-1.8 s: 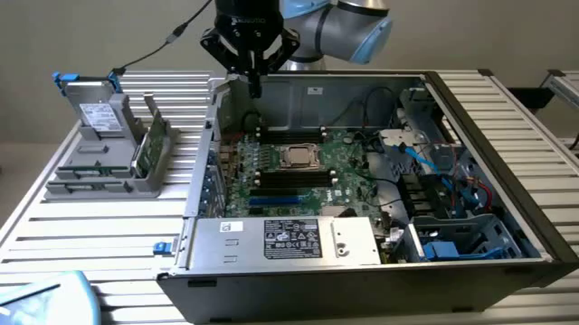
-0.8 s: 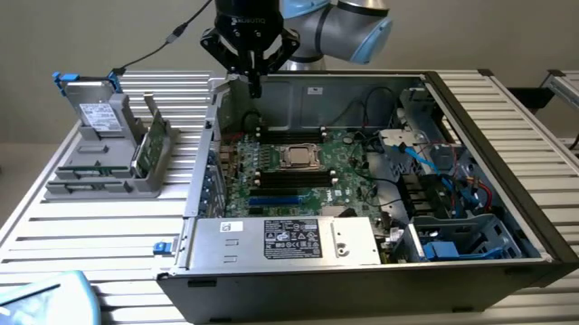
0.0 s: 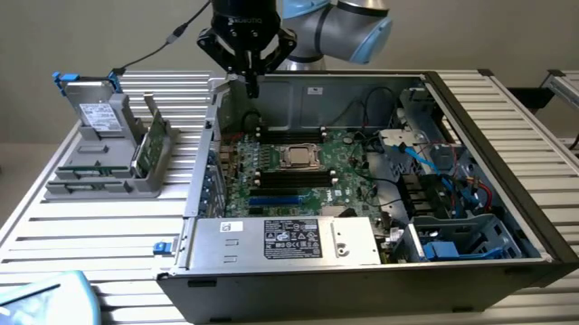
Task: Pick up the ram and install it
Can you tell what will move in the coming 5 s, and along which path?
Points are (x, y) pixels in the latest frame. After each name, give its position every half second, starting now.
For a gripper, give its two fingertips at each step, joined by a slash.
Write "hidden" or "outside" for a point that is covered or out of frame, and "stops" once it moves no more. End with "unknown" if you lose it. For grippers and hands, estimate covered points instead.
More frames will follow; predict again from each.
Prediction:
gripper: (253, 94)/(253, 94) (240, 94)/(239, 94) (224, 94)/(223, 94) (208, 94)/(208, 94) (192, 94)/(192, 94) (176, 94)/(176, 94) (160, 95)/(160, 95) (144, 95)/(144, 95) (128, 95)/(127, 95) (112, 95)/(111, 95) (95, 95)/(95, 95)

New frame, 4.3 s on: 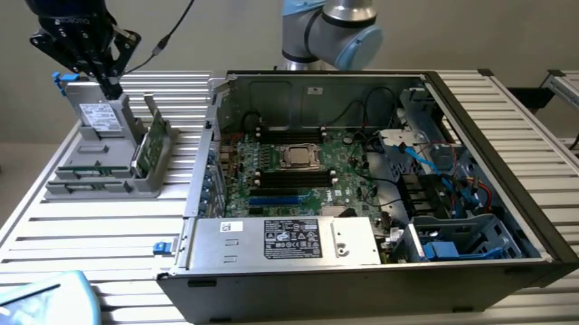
gripper: (118, 95)/(118, 95) (102, 95)/(101, 95) (85, 95)/(85, 95) (68, 95)/(68, 95) (53, 95)/(53, 95) (49, 96)/(49, 96) stops

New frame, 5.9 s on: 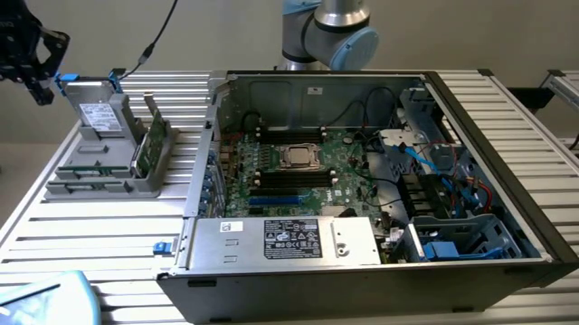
gripper: (47, 99)/(46, 99) (47, 101)/(47, 101) (47, 103)/(47, 103) (48, 104)/(47, 104) (48, 106)/(48, 106) (49, 108)/(48, 108) (49, 110)/(49, 110) (50, 111)/(50, 112) (51, 113)/(51, 113) stops

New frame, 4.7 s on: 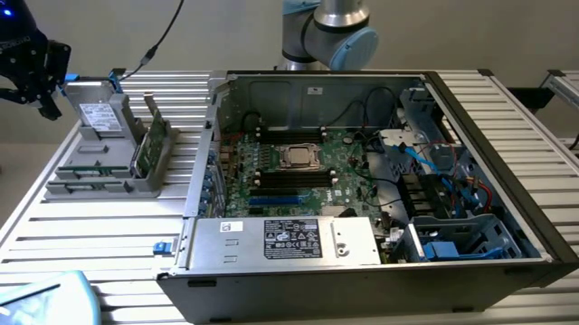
gripper: (53, 115)/(52, 115) (53, 116)/(53, 116) (54, 117)/(54, 117) (55, 118)/(54, 118) (55, 119)/(55, 120) (56, 120)/(56, 121) (56, 120)/(55, 122) (59, 115)/(52, 127) (61, 116)/(51, 130) (62, 120)/(53, 134) (63, 125)/(54, 139)

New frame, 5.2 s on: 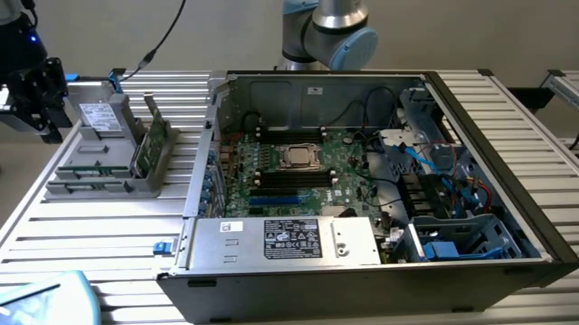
gripper: (64, 126)/(55, 140) (66, 131)/(57, 144) (68, 135)/(59, 148) (70, 138)/(61, 152) (70, 142)/(62, 156) (71, 146)/(63, 160) (73, 150)/(65, 164) (76, 153)/(68, 167) (79, 156)/(71, 170) (81, 159)/(74, 173) (84, 162)/(77, 176)

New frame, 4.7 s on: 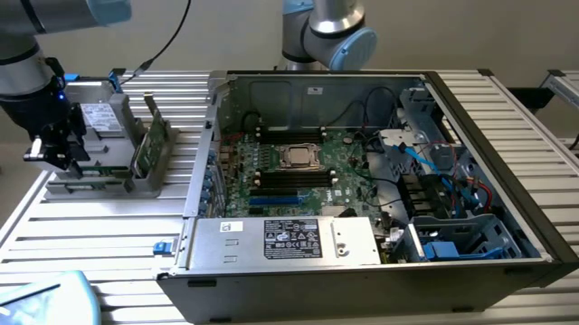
gripper: (82, 160)/(75, 174) (85, 163)/(78, 177) (87, 165)/(81, 179) (90, 168)/(83, 182) (91, 170)/(85, 184) stops

